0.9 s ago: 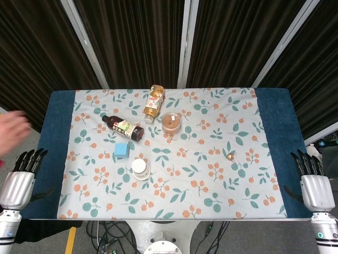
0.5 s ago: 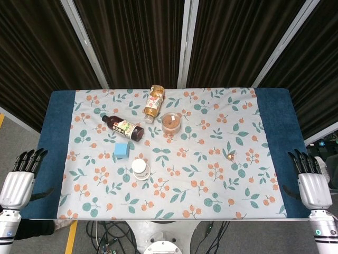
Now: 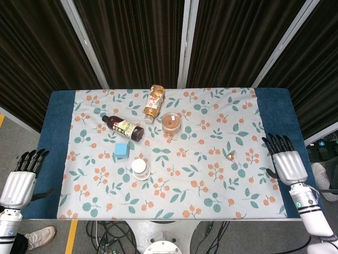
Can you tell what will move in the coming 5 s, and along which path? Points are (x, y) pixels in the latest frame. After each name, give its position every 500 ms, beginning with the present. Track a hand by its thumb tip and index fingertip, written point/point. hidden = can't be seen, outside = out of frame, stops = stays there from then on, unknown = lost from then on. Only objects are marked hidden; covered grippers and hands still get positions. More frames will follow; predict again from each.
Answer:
small golden bell: (231, 157) (231, 157) (231, 157) (231, 157) (231, 157) (231, 157) (230, 156) (230, 156) (230, 156) (231, 152) (236, 144)
right robot hand: (266, 169)/(262, 138) (247, 164)/(237, 137) (236, 161)/(226, 141) (233, 159)/(226, 144) (231, 158)/(226, 147) (231, 157)/(227, 149) (231, 156)/(228, 150) (231, 156)/(228, 151) (231, 156)/(228, 152) (231, 150)/(229, 147) (236, 142)/(234, 139)

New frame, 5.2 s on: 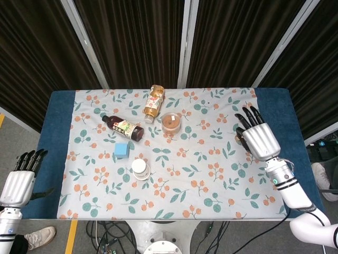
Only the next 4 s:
small golden bell: (239, 140) (236, 142) (231, 151) (230, 153) (228, 155) (229, 155) (227, 156) (225, 156) (223, 155)
right robot hand: (240, 138)/(238, 135) (237, 141)/(236, 139) (233, 150)/(232, 148) (232, 152)/(230, 149) (230, 154)/(228, 152) (231, 154)/(229, 152) (229, 155)/(228, 153) (226, 156)/(224, 154) (228, 160)/(223, 152)

